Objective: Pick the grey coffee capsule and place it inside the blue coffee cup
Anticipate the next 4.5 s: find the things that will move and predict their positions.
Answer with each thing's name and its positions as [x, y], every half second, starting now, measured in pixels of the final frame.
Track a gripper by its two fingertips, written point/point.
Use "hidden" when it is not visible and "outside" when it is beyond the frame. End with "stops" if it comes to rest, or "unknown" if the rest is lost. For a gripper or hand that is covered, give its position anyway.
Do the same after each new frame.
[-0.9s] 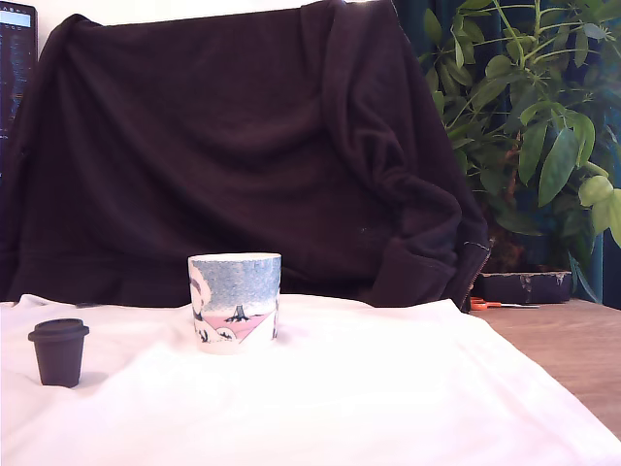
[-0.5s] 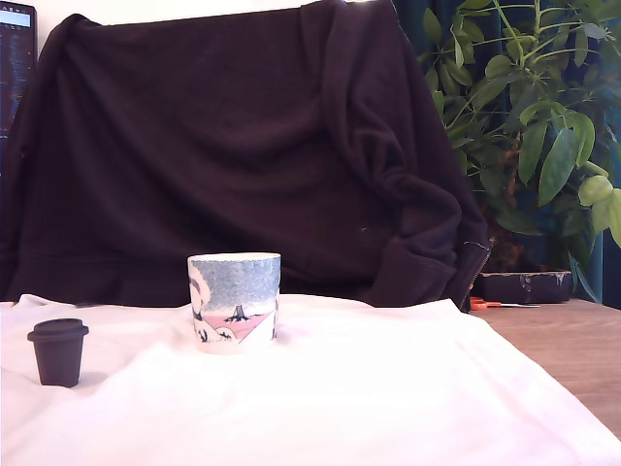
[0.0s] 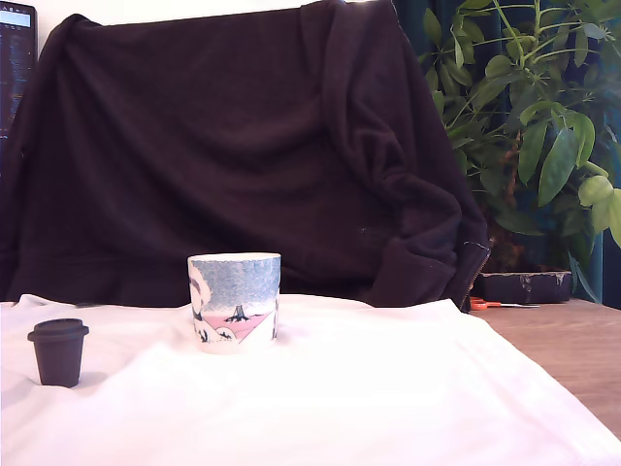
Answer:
grey coffee capsule: [58, 351] [58, 351] [58, 351] [58, 351] [58, 351] [56, 350] [79, 301] [155, 199] [203, 202] hidden
gripper: outside outside/[1, 268] outside/[29, 266] [21, 297]/[74, 288] [40, 345]/[93, 341] [49, 362]/[86, 360] [66, 343]/[86, 342] [169, 199]/[185, 195] [212, 219]/[227, 214] [213, 220]/[242, 211]

